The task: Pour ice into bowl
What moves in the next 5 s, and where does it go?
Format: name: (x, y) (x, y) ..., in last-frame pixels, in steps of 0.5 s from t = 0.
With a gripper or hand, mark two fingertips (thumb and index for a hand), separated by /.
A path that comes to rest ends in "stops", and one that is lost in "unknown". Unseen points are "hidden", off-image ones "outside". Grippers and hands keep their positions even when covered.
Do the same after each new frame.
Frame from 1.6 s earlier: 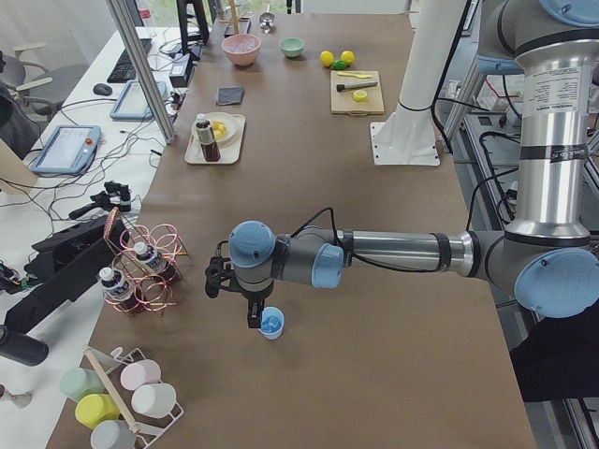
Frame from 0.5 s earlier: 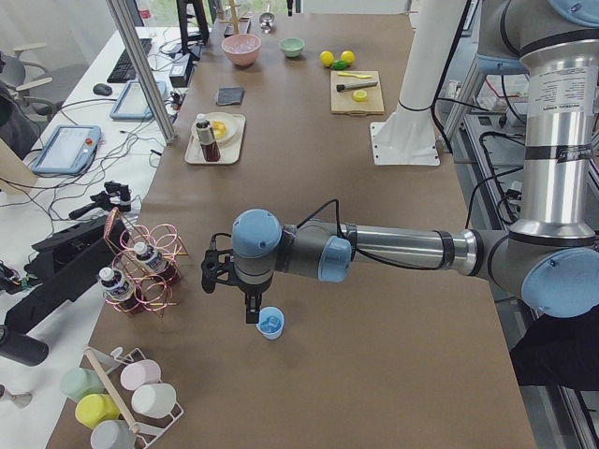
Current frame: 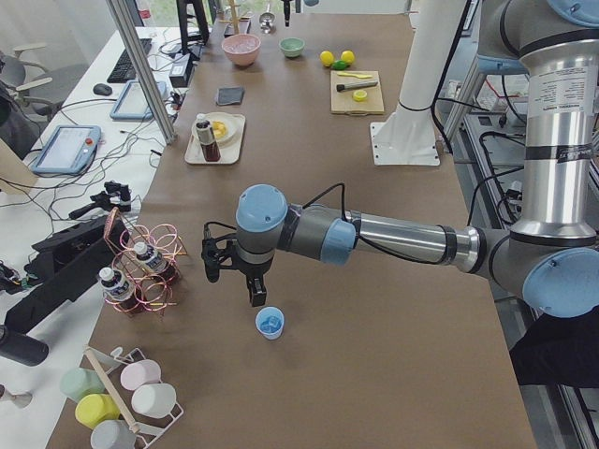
green bowl: (292, 47) (292, 47) (292, 47) (292, 47) (289, 48) (287, 49) (283, 46) (278, 44) (269, 42) (262, 45) (261, 69)
robot's left gripper: (253, 299)/(247, 266) (252, 298)/(239, 268) (259, 288)/(237, 265) (266, 285)/(239, 270) (279, 296)/(249, 287) (285, 300)/(256, 294) (281, 290)/(253, 287) (284, 300)/(256, 300) (282, 306)/(255, 307) (282, 306)/(255, 308) (285, 309)/(258, 311)
robot's right gripper: (287, 29)/(287, 22) (286, 35)/(285, 27) (284, 42)/(284, 34) (285, 45)/(283, 38) (285, 48)/(284, 43) (285, 47)/(285, 46) (283, 46)/(283, 46) (278, 41)/(278, 41) (269, 35)/(269, 34) (262, 39)/(262, 38) (258, 57)/(259, 56)

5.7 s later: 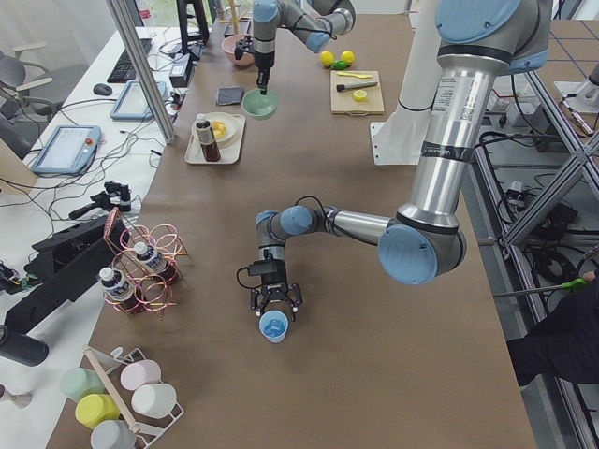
light blue cup: (273, 326) (274, 328) (276, 330) (275, 330) (269, 315) (259, 279) (251, 241) (260, 195) (269, 149) (271, 144) (273, 139)
green bowl: (260, 104) (272, 129) (284, 152) (291, 167) (293, 171) stops
robot's left gripper: (292, 321)/(264, 324) (292, 333)/(265, 336) (293, 340)/(266, 343) (290, 342)/(269, 345) (282, 331)/(261, 333) (267, 303)/(247, 303) (263, 253)/(243, 250) (271, 197)/(253, 192) (278, 162)/(262, 155) (276, 148)/(261, 140) (278, 148)/(264, 139)
robot's right gripper: (263, 95)/(264, 94) (271, 122)/(271, 121) (287, 145)/(287, 144) (291, 160)/(291, 159) (291, 161)/(291, 160) (280, 150)/(282, 139) (259, 104)/(258, 94) (251, 58)/(248, 50) (263, 30)/(259, 24) (272, 17)/(270, 9) (277, 17)/(277, 8)

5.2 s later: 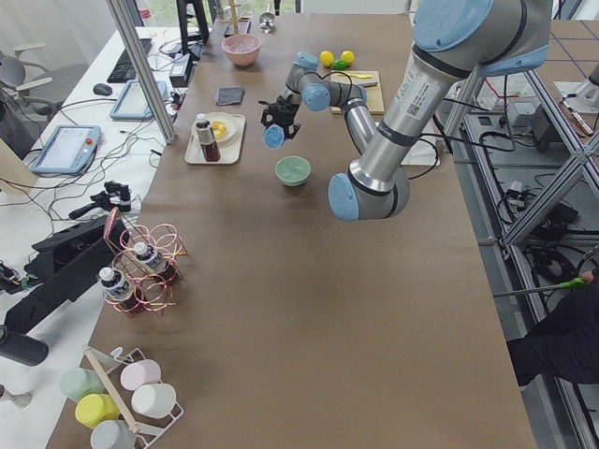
light blue cup: (274, 138) (279, 138) (279, 144) (280, 150) (280, 147) (281, 144) (279, 146) (277, 148) (266, 165) (254, 185) (242, 206)
robot's left gripper: (281, 145)/(266, 136) (285, 141)/(270, 134) (285, 150)/(270, 145) (284, 151)/(269, 147) (288, 150)/(272, 147) (284, 143)/(269, 140) (279, 146)/(265, 143) (277, 147)/(263, 145) (274, 145)/(260, 143) (259, 161)/(243, 159) (247, 203)/(227, 200)

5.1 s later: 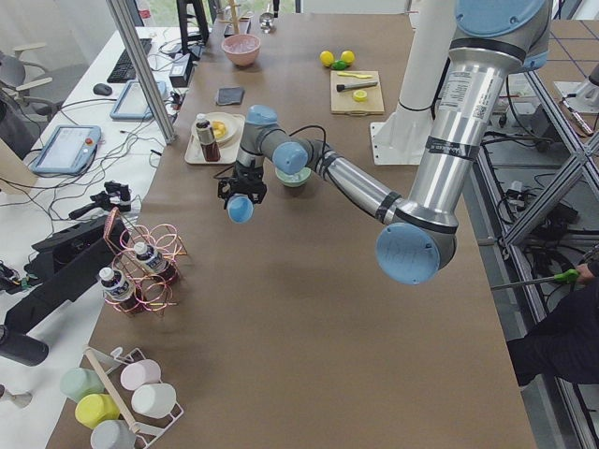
light blue cup: (241, 209) (250, 254) (260, 288) (269, 312) (278, 325) (282, 329) (287, 332) (287, 331) (288, 329) stops
human hand: (577, 269)/(577, 279) (580, 267)/(581, 277) (581, 264)/(581, 275) (579, 260)/(580, 272) (578, 257)/(580, 269) (578, 260)/(581, 272) stops
robot's left gripper: (247, 211)/(227, 208) (261, 266)/(239, 264) (272, 295)/(250, 294) (285, 325)/(264, 325) (295, 341)/(275, 341) (299, 344)/(279, 344) (301, 344)/(279, 345) (302, 339)/(275, 339) (301, 330)/(274, 330) (315, 308)/(289, 310) (318, 279)/(292, 280)
robot's right gripper: (276, 20)/(276, 12) (277, 20)/(277, 12) (278, 20)/(278, 12) (269, 29)/(270, 21) (261, 66)/(264, 57) (267, 105)/(271, 94) (273, 135)/(276, 122) (282, 153)/(284, 138) (290, 163)/(291, 148) (291, 168)/(291, 154) (293, 166)/(293, 164)

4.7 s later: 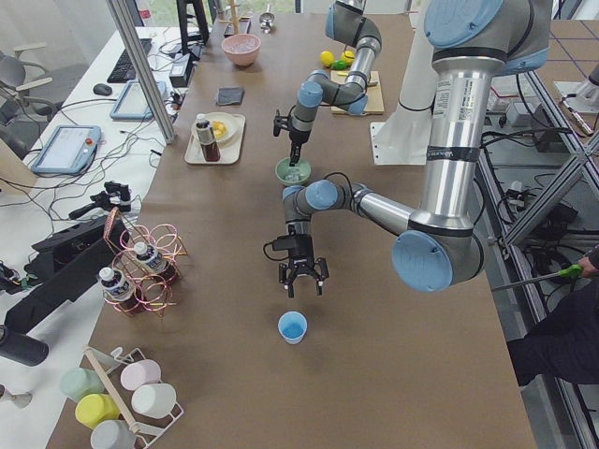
green bowl: (293, 171) (289, 167) (285, 162) hidden hidden (268, 79) (274, 62) (281, 45) (286, 39) (291, 40) (292, 41)
robot's left gripper: (318, 296)/(292, 299) (311, 274)/(285, 275) (281, 267)/(255, 265) (261, 259)/(236, 250) (258, 272)/(239, 249) (251, 311)/(240, 279) (253, 309)/(248, 275) (264, 304)/(261, 271) (272, 328)/(269, 294) (271, 340)/(267, 306) (263, 340)/(259, 305)
robot's right gripper: (291, 168)/(292, 157) (293, 165)/(293, 165) (285, 157)/(285, 156) (270, 133)/(270, 132) (263, 99)/(263, 98) (265, 65)/(265, 65) (273, 45)/(273, 45) (278, 35)/(278, 35) (282, 36)/(282, 36) (287, 38)/(287, 37) (289, 38)/(288, 38)

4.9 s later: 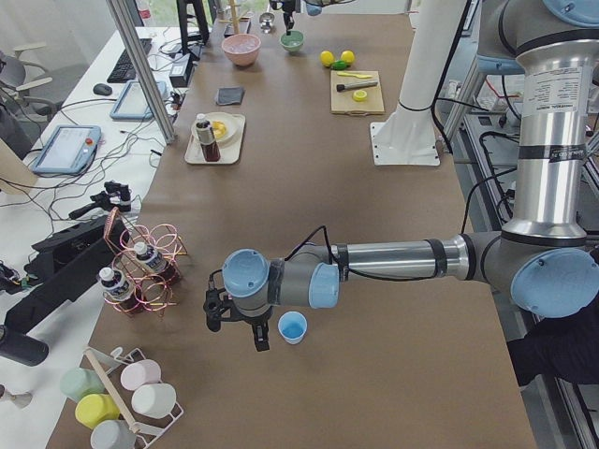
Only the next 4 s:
robot's left gripper: (263, 340)/(260, 306) (261, 335)/(258, 301) (268, 317)/(263, 284) (270, 318)/(265, 285) (270, 317)/(265, 284) (271, 330)/(269, 296) (268, 338)/(268, 303) stops
robot's right gripper: (289, 38)/(288, 38) (290, 40)/(288, 37) (288, 36)/(284, 29) (284, 21)/(281, 13) (282, 7)/outside (281, 5)/outside (280, 11)/(281, 4) stops

